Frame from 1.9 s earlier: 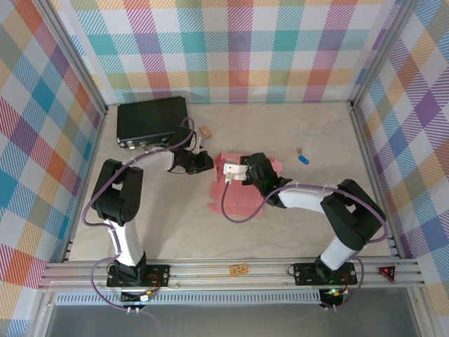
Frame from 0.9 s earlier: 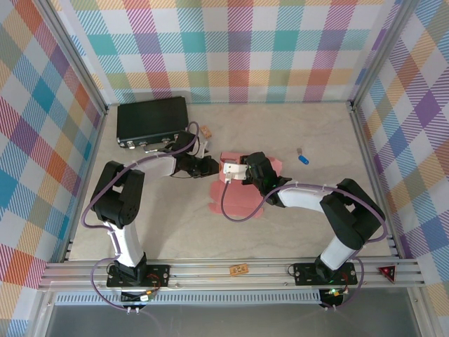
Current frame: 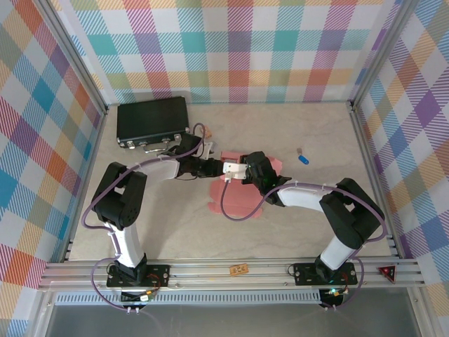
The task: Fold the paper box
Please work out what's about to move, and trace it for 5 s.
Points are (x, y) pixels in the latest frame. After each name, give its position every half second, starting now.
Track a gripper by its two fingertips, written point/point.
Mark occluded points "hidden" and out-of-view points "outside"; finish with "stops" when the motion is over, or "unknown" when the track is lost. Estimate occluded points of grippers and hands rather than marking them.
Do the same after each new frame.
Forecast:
pink paper box: (241, 181) (240, 179) (239, 178) (239, 178) (239, 177) (234, 179) (228, 182) stops
robot's left gripper: (219, 172)/(225, 172) (221, 168)/(226, 168) (219, 165)/(225, 166) (222, 166)/(226, 166) (223, 166)/(224, 166) (215, 169)/(215, 169) (207, 172)/(207, 172) stops
robot's right gripper: (241, 159)/(241, 159) (242, 160)/(242, 159) (242, 160)/(242, 160) (242, 160)/(242, 160) (241, 161)/(241, 160) (239, 165)/(244, 149) (259, 155)/(272, 142) (272, 163)/(281, 156) (263, 167)/(270, 160) (257, 174)/(262, 167) (256, 175)/(262, 169)

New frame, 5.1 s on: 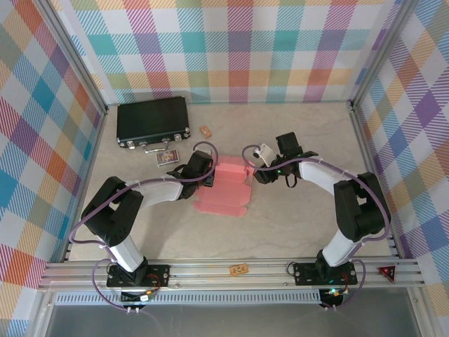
robot's right gripper: (255, 176)/(261, 169) (251, 173)/(257, 167) (253, 171)/(260, 164) (263, 169)/(272, 162) (265, 173)/(273, 167) (261, 176)/(269, 170) (253, 176)/(260, 170) (248, 174)/(255, 169) (246, 174)/(254, 170) (259, 175)/(270, 172) (257, 185)/(267, 186)

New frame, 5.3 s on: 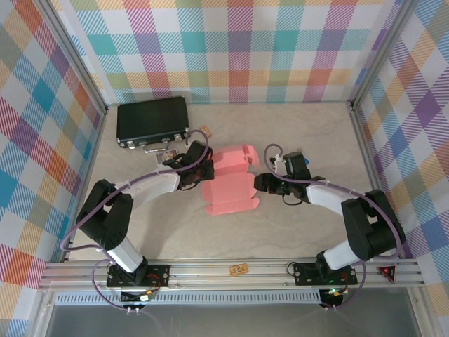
pink paper box: (230, 178) (232, 178) (233, 180) (233, 181) (233, 182) (233, 183) (233, 184) (233, 184) (234, 184) stops
robot's left gripper: (207, 170)/(207, 170) (207, 171)/(207, 171) (208, 173)/(208, 173) (209, 173)/(209, 173) (210, 173)/(210, 173) (212, 172)/(212, 172) (214, 171)/(214, 171) (215, 171)/(215, 171) (214, 173)/(214, 173) (214, 176)/(214, 176) (213, 178)/(213, 178)
robot's right gripper: (254, 184)/(262, 185) (258, 183)/(262, 185) (259, 187)/(264, 190) (262, 182)/(272, 185) (274, 172)/(286, 173) (269, 168)/(278, 168) (255, 171)/(262, 170) (247, 173)/(255, 171) (246, 173)/(253, 171) (247, 168)/(253, 166) (248, 167)/(251, 167)

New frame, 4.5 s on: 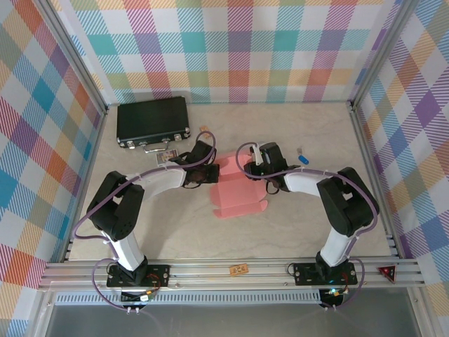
pink paper box: (236, 183) (238, 184) (239, 184) (240, 183) (239, 184) (240, 180) (242, 172) (243, 173) (242, 179) (235, 184) (234, 184)
robot's left gripper: (214, 175)/(214, 175) (213, 178)/(213, 178) (214, 178)/(214, 178) (215, 177)/(216, 177) (216, 178)/(216, 178) (215, 177)/(215, 177) (217, 174)/(217, 174) (221, 179)/(221, 179) (229, 199)/(230, 198) (227, 209)/(229, 196) (209, 180)/(222, 164)
robot's right gripper: (247, 168)/(254, 166) (248, 167)/(251, 167) (250, 164)/(252, 164) (252, 163)/(254, 163) (251, 165)/(259, 164) (243, 167)/(257, 163) (242, 171)/(260, 164) (266, 165)/(286, 164) (270, 168)/(290, 169) stops

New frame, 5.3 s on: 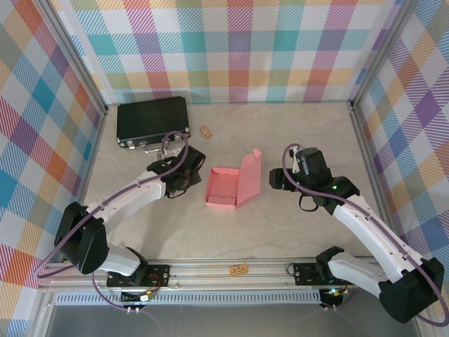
pink paper box: (234, 184) (234, 184) (235, 182) (236, 174) (238, 167) (238, 168) (238, 168) (238, 168) (238, 169) (236, 169) (234, 170)
robot's left gripper: (182, 179)/(191, 175) (193, 196)/(193, 196) (203, 203)/(203, 203) (220, 208)/(220, 208) (222, 200)/(226, 199) (195, 169)/(196, 168) (199, 172)/(199, 172) (207, 182)/(207, 182) (212, 193)/(212, 193) (206, 192)/(206, 192) (203, 188)/(203, 188)
robot's right gripper: (274, 175)/(293, 175) (273, 179)/(291, 179) (265, 178)/(279, 178) (264, 157)/(277, 157) (274, 137)/(289, 138) (285, 170)/(299, 172) (271, 201)/(279, 203) (262, 193)/(267, 195) (259, 180)/(264, 181) (263, 174)/(271, 175) (250, 172)/(261, 174)

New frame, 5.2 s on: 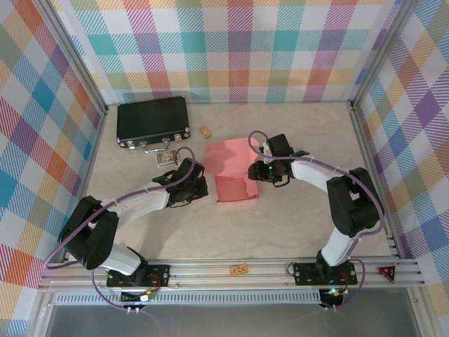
robot's left gripper: (202, 189)/(203, 189) (203, 189)/(204, 188) (205, 189)/(206, 188) (210, 189)/(215, 187) (198, 180)/(209, 176) (206, 170)/(211, 169) (214, 165)/(214, 165) stops
robot's right gripper: (251, 176)/(260, 177) (250, 178)/(257, 179) (252, 180)/(258, 180) (254, 181)/(260, 181) (255, 181)/(260, 181) (255, 181)/(260, 181) (256, 181)/(261, 181) (258, 181)/(262, 180) stops

